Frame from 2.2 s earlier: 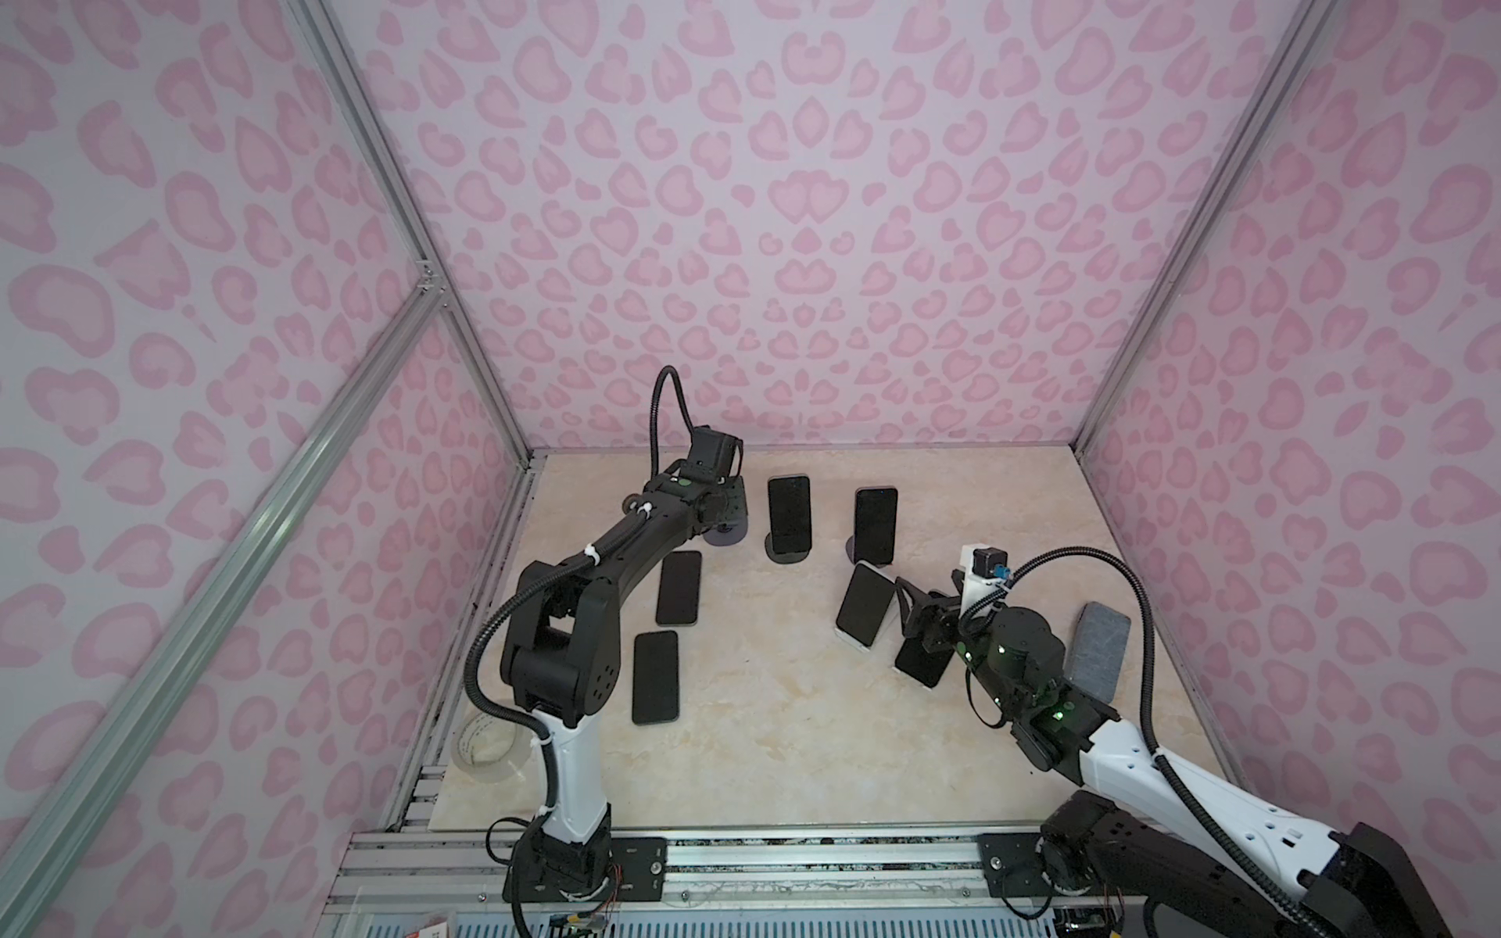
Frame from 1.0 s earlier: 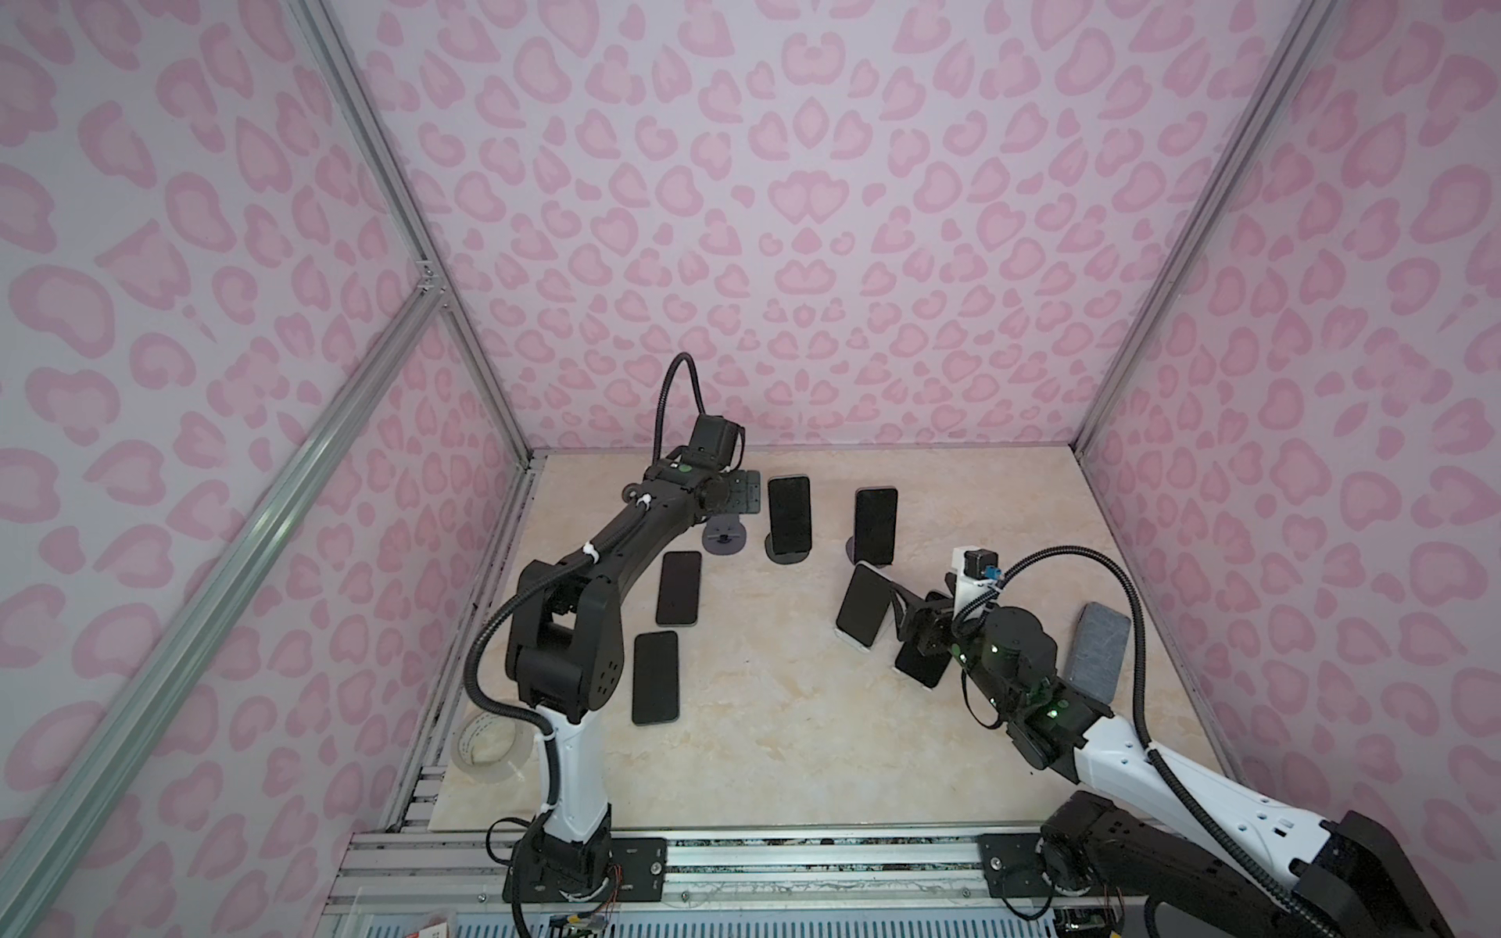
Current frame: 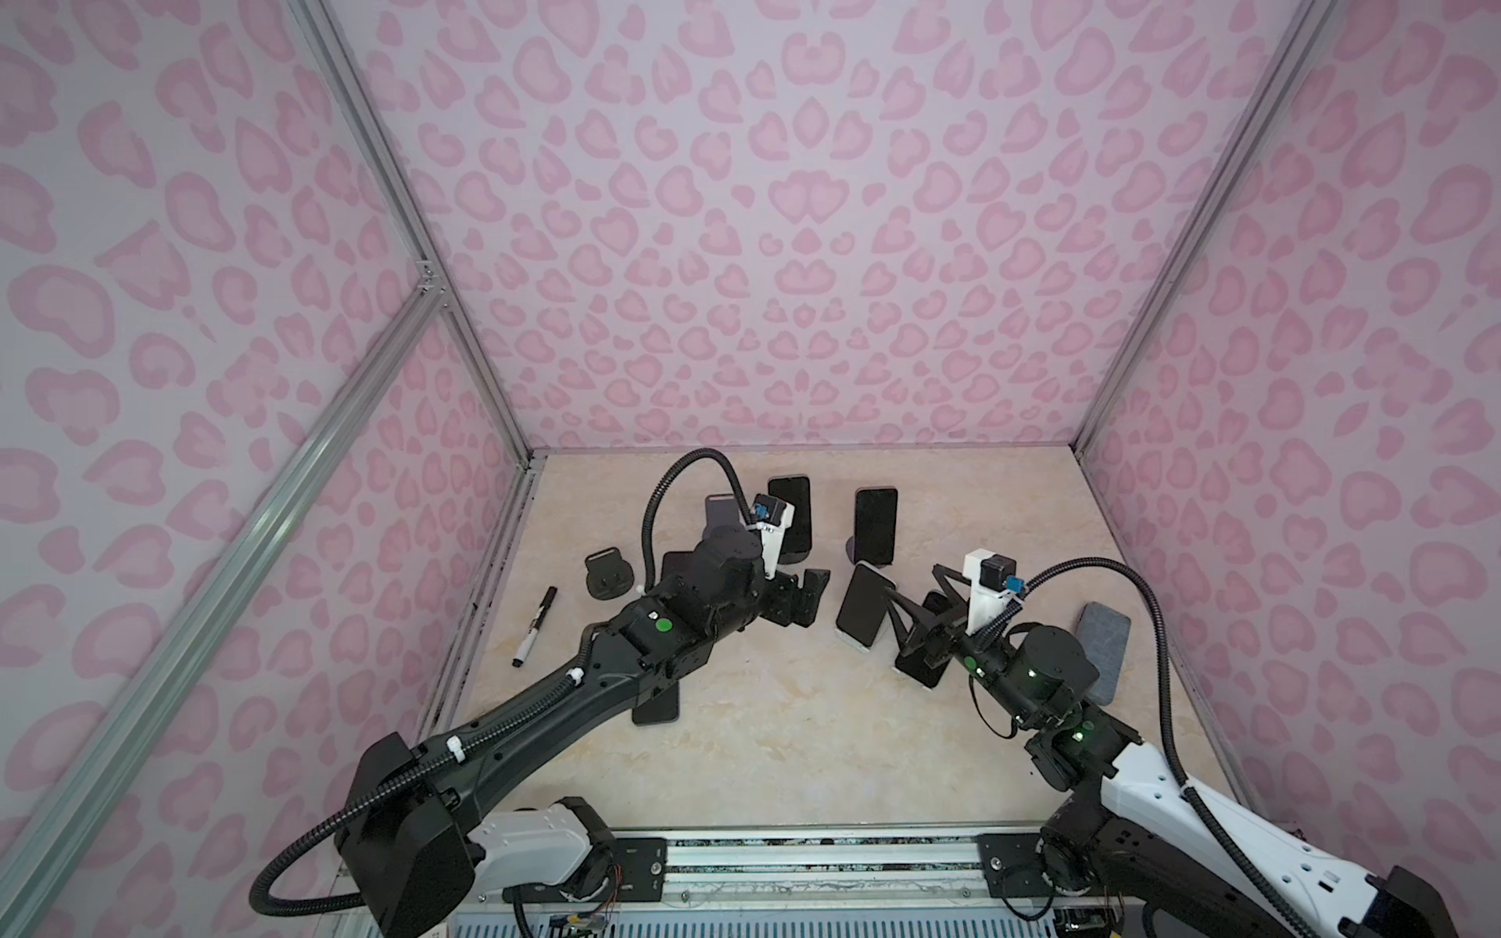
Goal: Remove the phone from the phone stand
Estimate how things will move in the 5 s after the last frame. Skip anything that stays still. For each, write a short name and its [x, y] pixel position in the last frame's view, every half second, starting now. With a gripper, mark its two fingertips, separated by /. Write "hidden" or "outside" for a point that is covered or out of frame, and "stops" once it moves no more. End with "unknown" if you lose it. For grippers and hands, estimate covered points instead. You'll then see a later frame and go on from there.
robot's left gripper: [770, 553]/[827, 574] [792, 565]/[852, 585] [814, 547]/[871, 568] [833, 570]/[886, 597] [827, 591]/[880, 615] [837, 596]/[889, 620] [837, 594]/[889, 623] [842, 585]/[891, 619] [851, 578]/[900, 613] [849, 571]/[899, 604] [849, 572]/[893, 598]
robot's right gripper: [884, 590]/[932, 569] [948, 577]/[1005, 582] [984, 577]/[1036, 594] [994, 567]/[1052, 587] [976, 573]/[1035, 589] [970, 574]/[1027, 588] [975, 574]/[1030, 589] [974, 576]/[1028, 591] [966, 578]/[1020, 591] stops

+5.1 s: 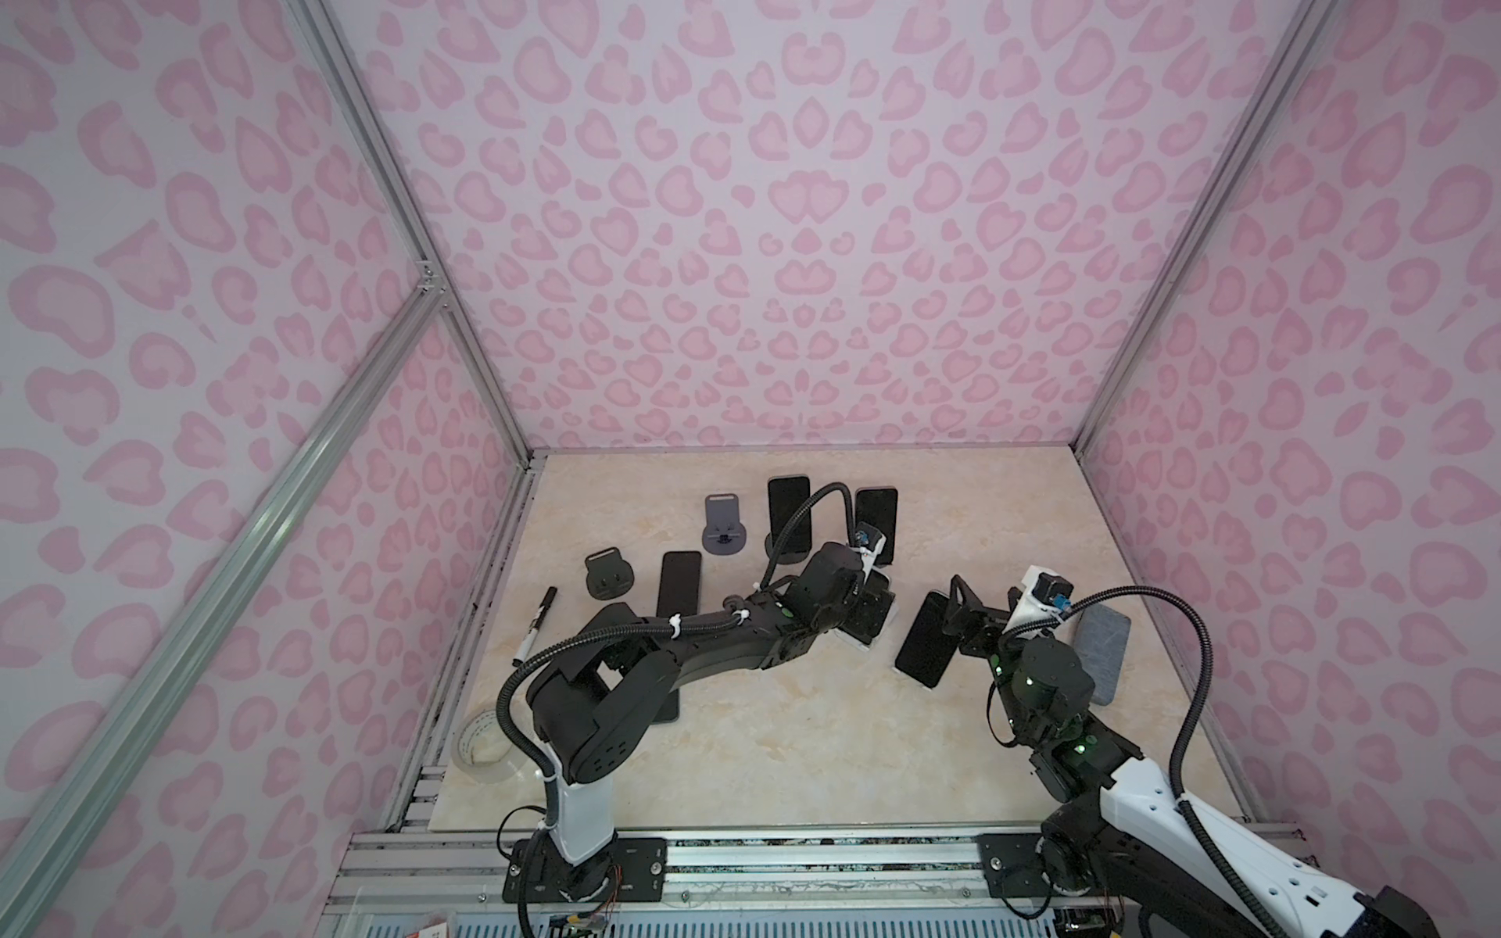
black phone: [863, 600] [861, 600] [844, 591] [781, 596] [743, 619] [726, 653] [723, 681] [727, 690] [723, 694] [729, 681] [738, 669]
robot's left gripper: [851, 573]/[892, 596] [853, 574]/[891, 597] [828, 562]/[870, 584] [761, 571]/[808, 587] [707, 580]/[754, 583] [704, 627]/[750, 629] [701, 660]/[747, 662] [708, 668]/[752, 669] [702, 673]/[747, 672] [706, 664]/[750, 663] [713, 653]/[757, 654]
robot's right gripper: [955, 578]/[1009, 590] [956, 576]/[1010, 588] [918, 582]/[969, 579] [892, 591]/[943, 579] [891, 591]/[943, 578] [901, 585]/[955, 575] [908, 582]/[963, 575] [912, 580]/[968, 575] stops

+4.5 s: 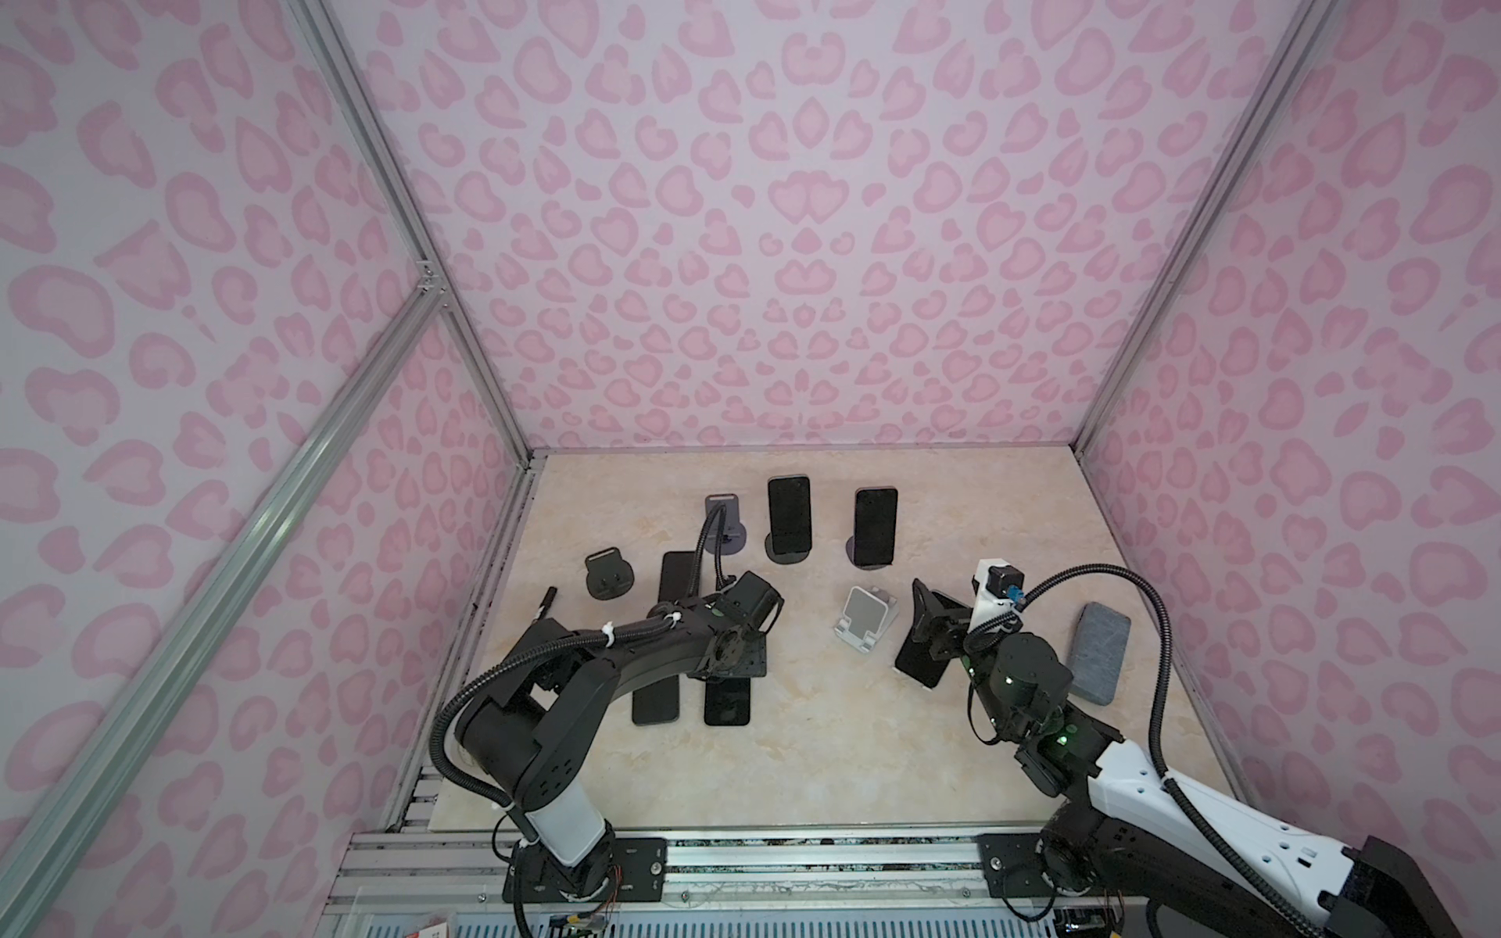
robot's left gripper: [707, 663]/[751, 662] [714, 653]/[757, 653] [714, 653]/[758, 654] [706, 663]/[752, 662] [703, 659]/[750, 657] [695, 689]/[744, 691] [696, 643]/[751, 647] [700, 562]/[765, 556] [782, 558]/[843, 569] [877, 602]/[933, 635] [903, 610]/[959, 645]
robot's right gripper: [915, 582]/[972, 578] [920, 578]/[979, 575] [924, 576]/[983, 573] [918, 579]/[976, 576] [915, 582]/[973, 578] [911, 583]/[969, 579] [910, 584]/[967, 580] [919, 582]/[976, 581] [990, 571]/[1046, 593] [1026, 571]/[1071, 605] [1025, 576]/[1067, 612]

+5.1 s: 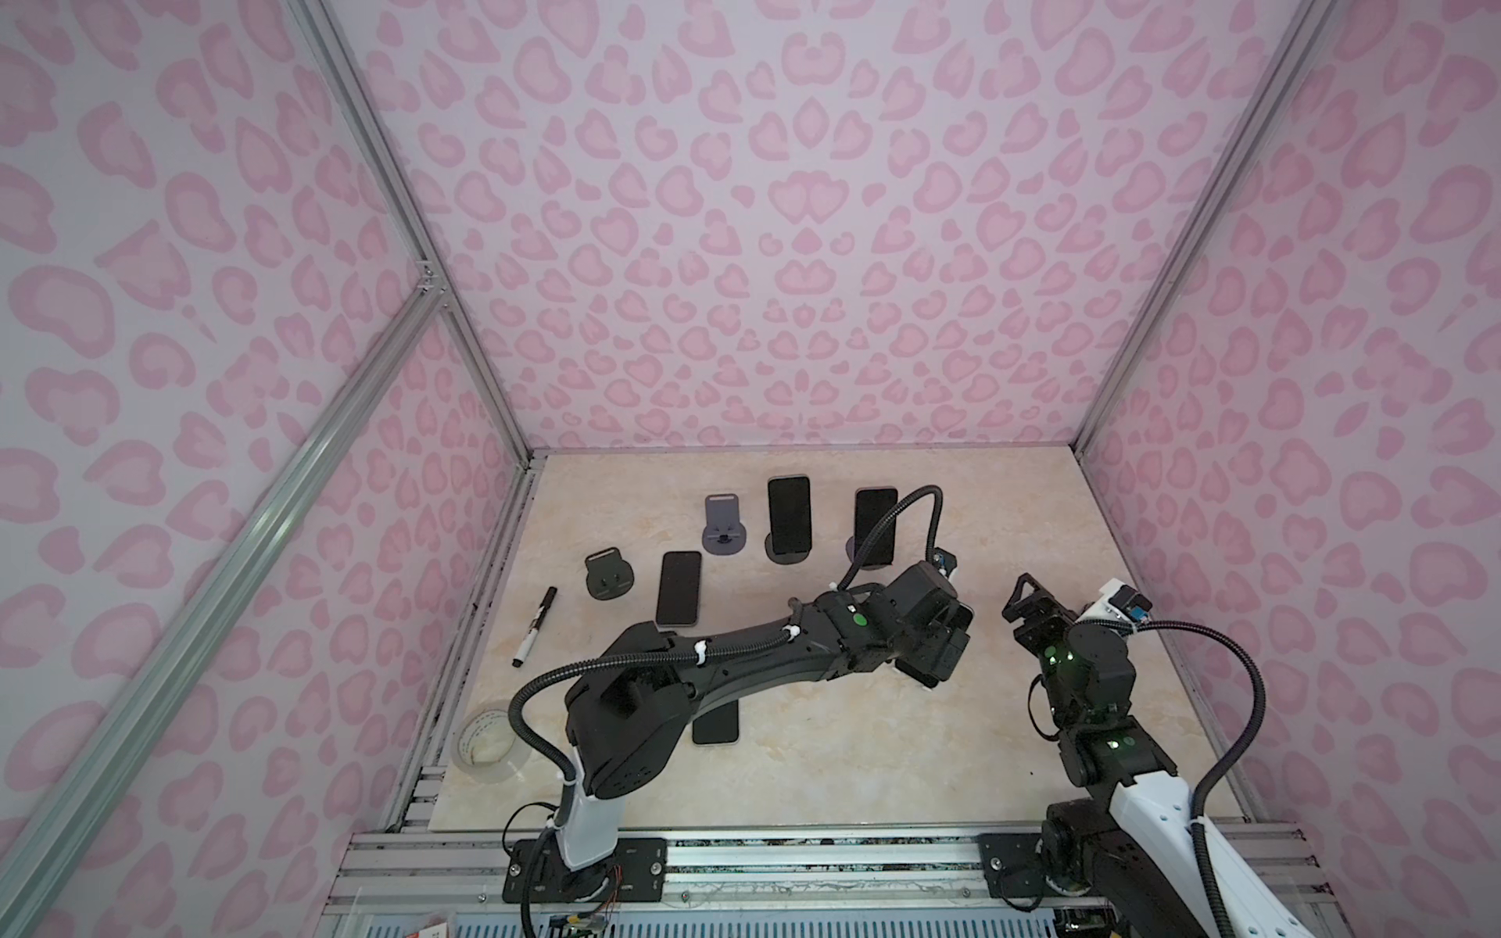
black phone: [933, 638] [933, 638] [933, 638] [933, 638] [933, 638] [933, 638] [933, 638] [935, 636] [917, 621] [828, 595] [740, 578]
robot's left gripper: [902, 609]/[958, 643] [913, 616]/[968, 651] [914, 615]/[970, 649] [914, 620]/[969, 652] [915, 620]/[970, 653] [920, 621]/[963, 647] [921, 623]/[961, 648] [928, 617]/[969, 645] [916, 609]/[957, 639] [795, 556]/[840, 572] [717, 570]/[759, 571]
robot's right gripper: [1024, 576]/[1066, 612] [1024, 576]/[1065, 611] [1024, 576]/[1065, 611] [1024, 576]/[1065, 611] [1023, 576]/[1064, 611] [1023, 575]/[1063, 609] [1023, 576]/[1063, 611] [1022, 577]/[1062, 611] [1014, 575]/[1054, 607] [929, 581]/[980, 578] [929, 580]/[981, 580]

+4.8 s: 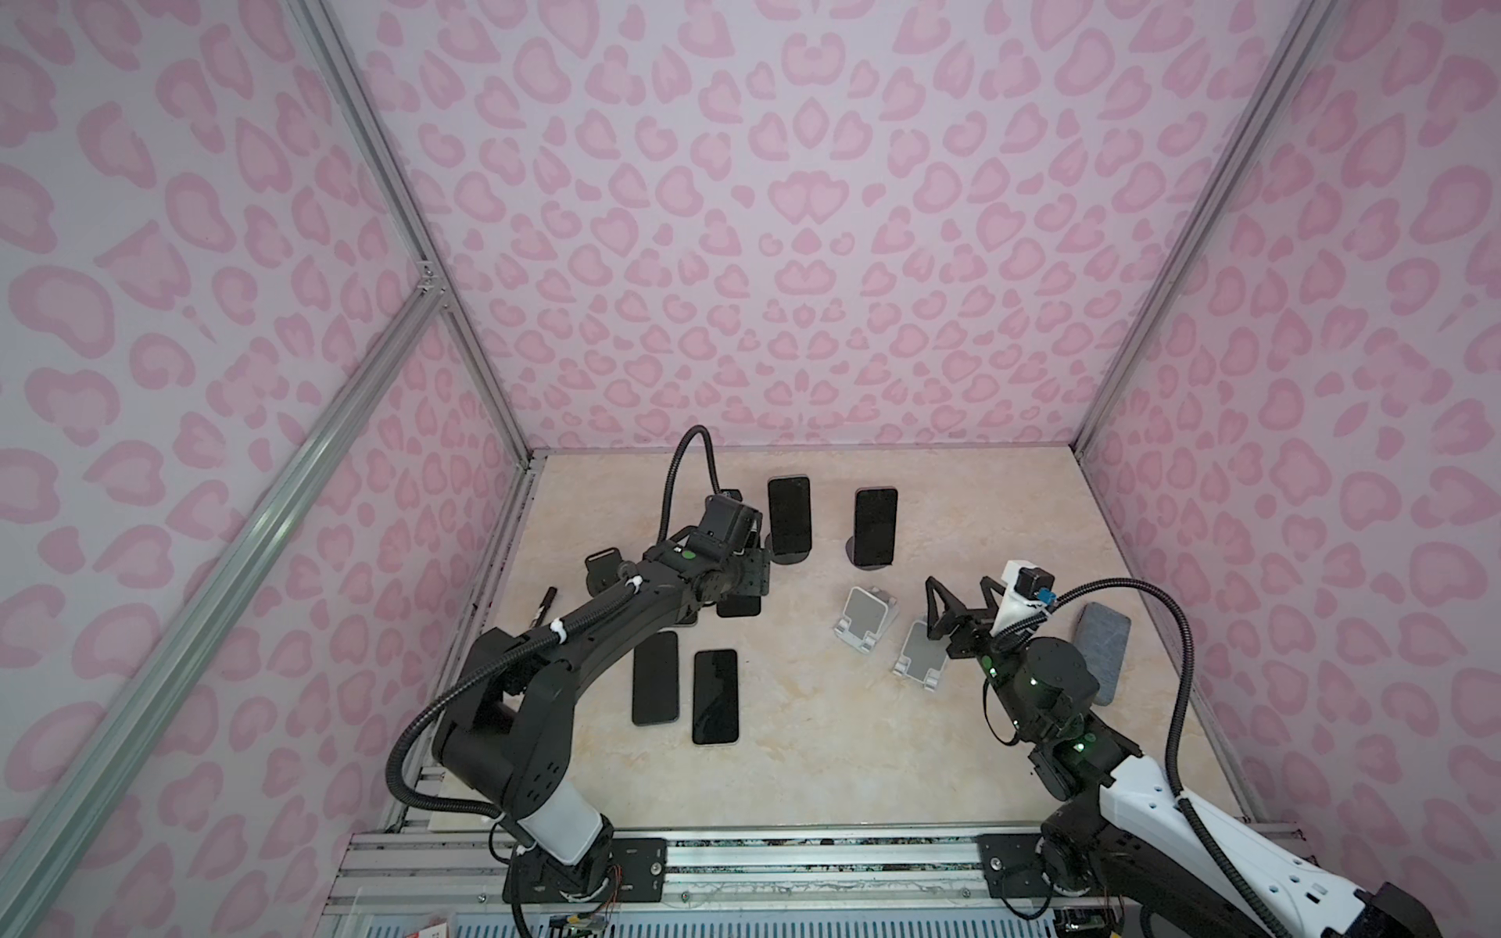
black phone: [741, 577] [739, 579] [736, 589] [736, 596] [735, 600] stops
robot's left gripper: [722, 566]/[764, 568] [719, 567]/[760, 567] [717, 580]/[757, 580] [722, 592]/[753, 593] [717, 593]/[754, 594] [711, 594]/[751, 595] [709, 594]/[751, 595] [709, 594]/[751, 595] [705, 592]/[750, 594] [703, 529]/[763, 527] [678, 525]/[738, 515]
robot's right gripper: [929, 579]/[982, 579] [932, 577]/[985, 578] [931, 576]/[984, 578] [930, 576]/[983, 579] [930, 576]/[982, 579] [931, 575]/[983, 578] [932, 576]/[985, 579] [931, 576]/[985, 579] [932, 575]/[985, 579] [954, 566]/[1011, 583] [909, 609]/[968, 623]

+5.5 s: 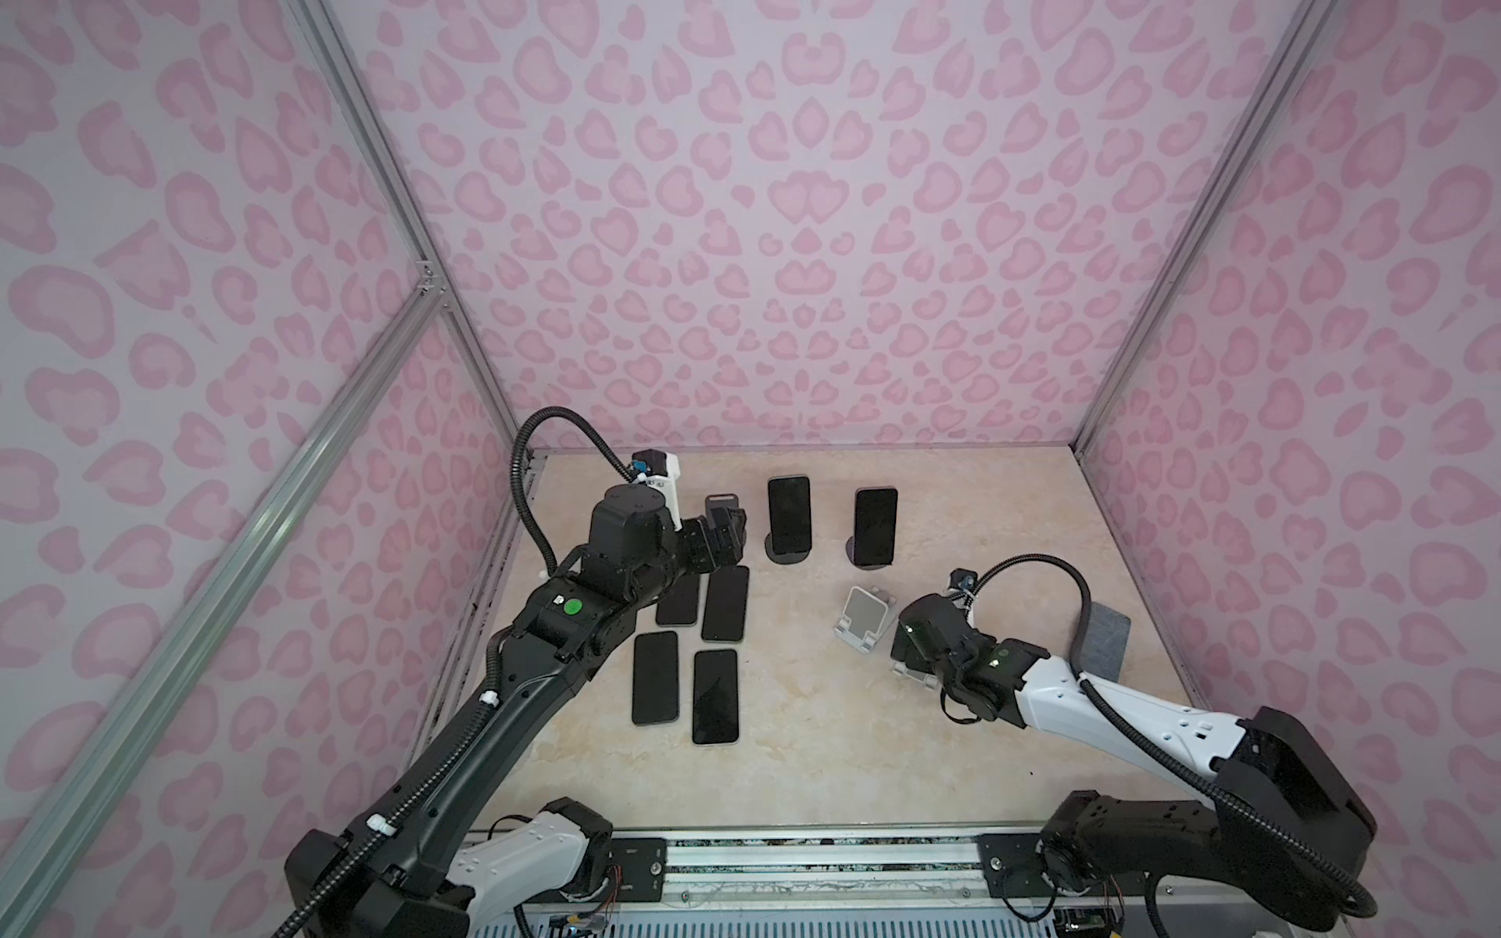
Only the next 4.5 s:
white phone stand: [924, 652] [939, 650] [954, 647] [945, 639] [938, 633] hidden hidden [936, 539] stops
robot's left gripper: [684, 522]/[743, 514] [694, 525]/[750, 517] [704, 522]/[758, 518] stops
robot's right gripper: [904, 628]/[961, 642] [918, 627]/[951, 634] [939, 621]/[983, 632] [951, 607]/[1012, 629] [944, 618]/[993, 641] [948, 623]/[985, 641] [958, 586]/[997, 599] [927, 525]/[963, 529] [918, 529]/[965, 533] [884, 556]/[941, 566]

